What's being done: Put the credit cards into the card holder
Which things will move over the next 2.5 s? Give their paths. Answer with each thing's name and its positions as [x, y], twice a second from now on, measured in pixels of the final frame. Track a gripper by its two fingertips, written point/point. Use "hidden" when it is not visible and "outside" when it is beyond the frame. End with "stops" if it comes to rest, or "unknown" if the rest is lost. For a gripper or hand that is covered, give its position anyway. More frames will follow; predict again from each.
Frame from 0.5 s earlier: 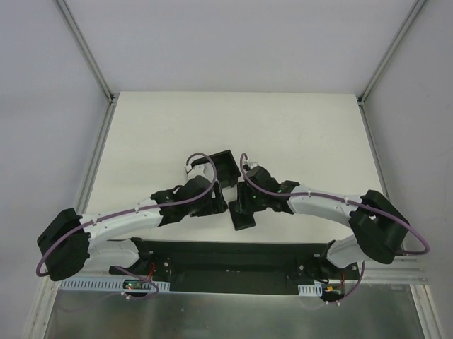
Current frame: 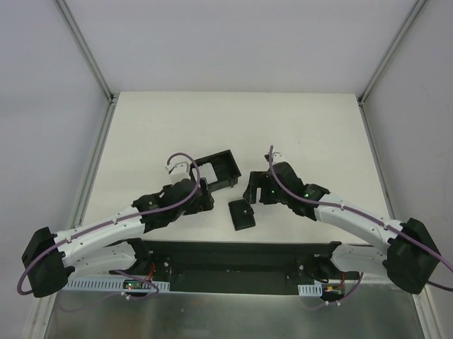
robot's left gripper: [189, 203]/[213, 199] [151, 193]/[173, 182] [131, 191]/[150, 174] [135, 192]/[154, 176] stops
robot's right gripper: [244, 195]/[264, 194] [272, 188]/[294, 193] [297, 181]/[319, 190] [297, 178]/[320, 184] [291, 180]/[314, 182] [291, 178]/[315, 179]

